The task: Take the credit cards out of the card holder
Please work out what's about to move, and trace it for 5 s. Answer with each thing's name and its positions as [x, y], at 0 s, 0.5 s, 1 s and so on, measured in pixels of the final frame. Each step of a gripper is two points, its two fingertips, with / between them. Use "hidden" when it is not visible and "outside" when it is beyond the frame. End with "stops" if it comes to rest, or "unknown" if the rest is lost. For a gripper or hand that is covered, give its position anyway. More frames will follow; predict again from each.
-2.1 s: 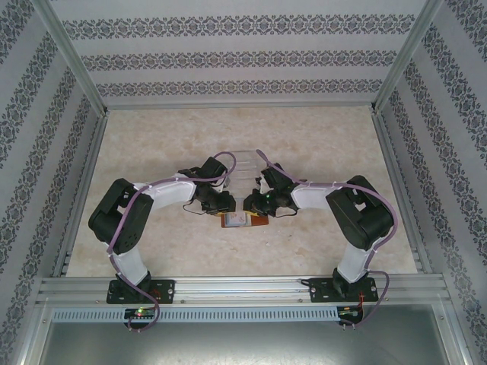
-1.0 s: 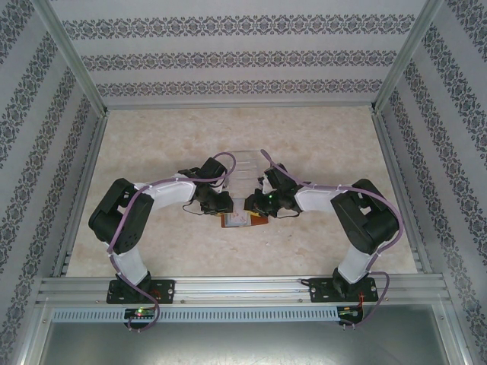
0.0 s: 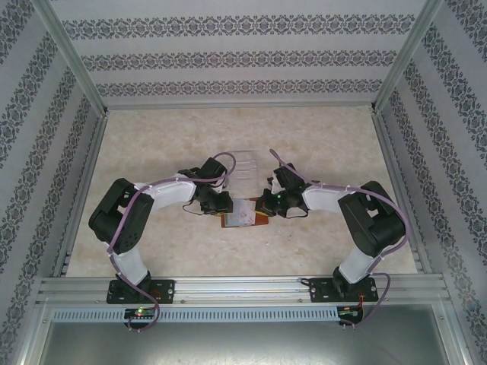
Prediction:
robot's left gripper: [226, 213]/[230, 212] [226, 213]/[230, 212] [226, 212]/[230, 212] [233, 211]/[239, 211] [237, 215]/[244, 215] [237, 215]/[241, 216] [237, 215]/[241, 216] [237, 215]/[241, 216] [236, 215]/[241, 215] [226, 213]/[232, 213] [224, 218]/[230, 218]
robot's right gripper: [255, 210]/[256, 210] [266, 212]/[266, 212] [259, 209]/[263, 211] [257, 209]/[263, 211] [255, 209]/[261, 211] [253, 208]/[257, 210] [250, 205]/[253, 207] [255, 208]/[256, 209] [258, 209]/[259, 209] [254, 210]/[257, 211] [254, 208]/[254, 208]

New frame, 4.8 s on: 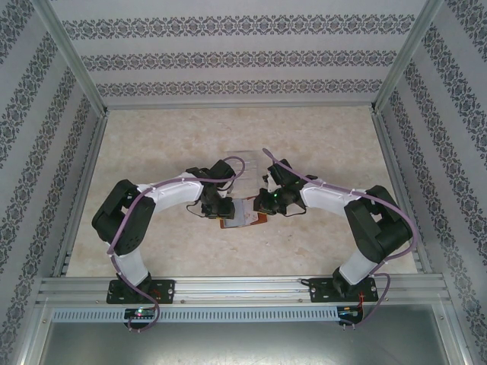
white card with pink pattern: [251, 210] [252, 204] [256, 187] [254, 175] [252, 164] [248, 170] [246, 179] stops
robot's right gripper: [255, 210]/[256, 210] [255, 202]/[255, 202] [256, 182]/[256, 182] [257, 171]/[257, 171] [251, 165]/[251, 165] [248, 173]/[248, 173] [249, 178]/[249, 178] [248, 180]/[247, 177] [246, 176]/[246, 172] [247, 168]/[251, 165] [249, 181]/[252, 181]

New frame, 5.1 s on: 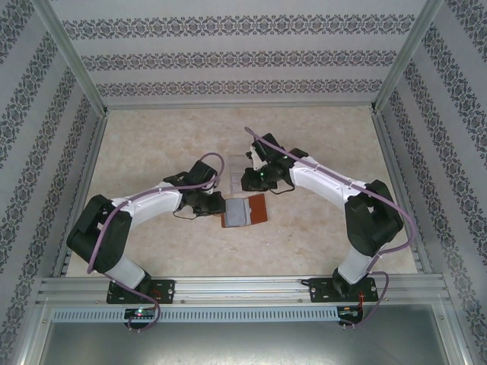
robot's right gripper: [244, 187]/[248, 187] [233, 206]/[237, 206] [233, 212]/[241, 213] [235, 214]/[249, 214] [236, 213]/[253, 213] [243, 214]/[259, 212] [250, 211]/[258, 210] [255, 210]/[257, 210] [257, 211]/[260, 211] [263, 213]/[270, 211] [264, 211]/[271, 210]

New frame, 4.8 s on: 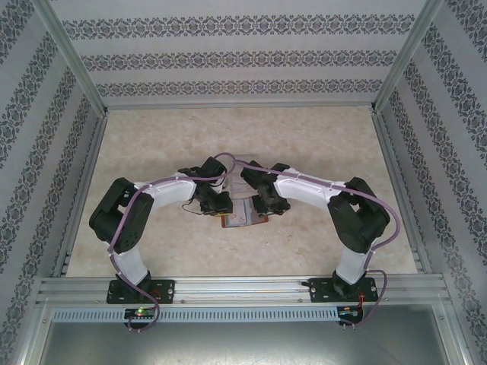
robot's right gripper: [265, 213]/[273, 212] [251, 208]/[257, 208] [238, 204]/[243, 205] [238, 207]/[244, 208] [239, 209]/[245, 209] [244, 209]/[250, 210] [245, 207]/[251, 208] [244, 208]/[250, 209] stops

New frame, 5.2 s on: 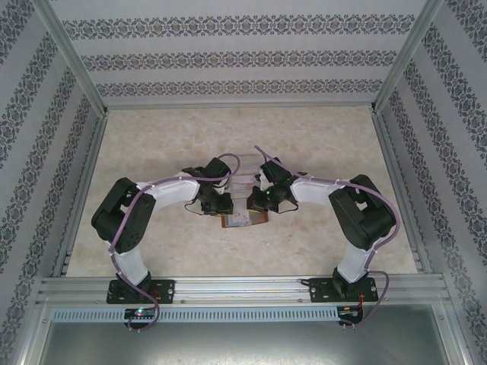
white card with pink pattern: [243, 212] [246, 212] [247, 211] [247, 211] [247, 211] [247, 211] [246, 211] [246, 211] [249, 210] stops
robot's right gripper: [248, 208]/[248, 208] [255, 209]/[255, 209] [262, 210]/[262, 210] [254, 207]/[258, 207] [253, 206]/[257, 207] [250, 206]/[256, 208] [248, 208]/[254, 210] [248, 209]/[249, 210] [255, 207]/[255, 207] [263, 206]/[263, 206] [255, 207]/[257, 208]

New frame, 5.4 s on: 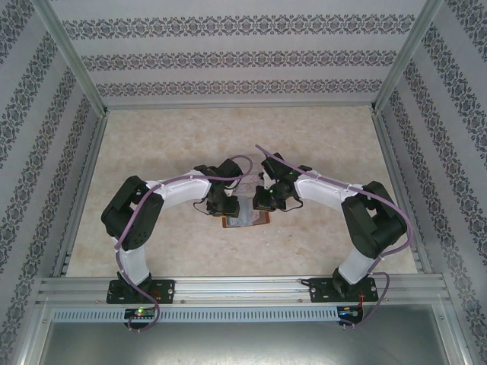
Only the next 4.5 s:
white card with pink pattern: [253, 210] [257, 209] [254, 199] [251, 186] [247, 174] [246, 173] [246, 175] stops
robot's left gripper: [227, 216]/[234, 217] [226, 210]/[233, 211] [213, 212]/[220, 211] [208, 212]/[215, 211] [204, 213]/[211, 211] [203, 212]/[209, 211] [202, 212]/[209, 211] [202, 213]/[209, 212] [207, 209]/[213, 207] [218, 209]/[224, 208]
robot's right gripper: [256, 208]/[257, 208] [260, 207]/[260, 207] [264, 211]/[264, 211] [260, 200]/[260, 200] [252, 178]/[252, 178] [247, 172]/[247, 172] [250, 177]/[250, 177] [248, 179]/[248, 176] [248, 173]/[248, 169] [251, 173]/[254, 170]

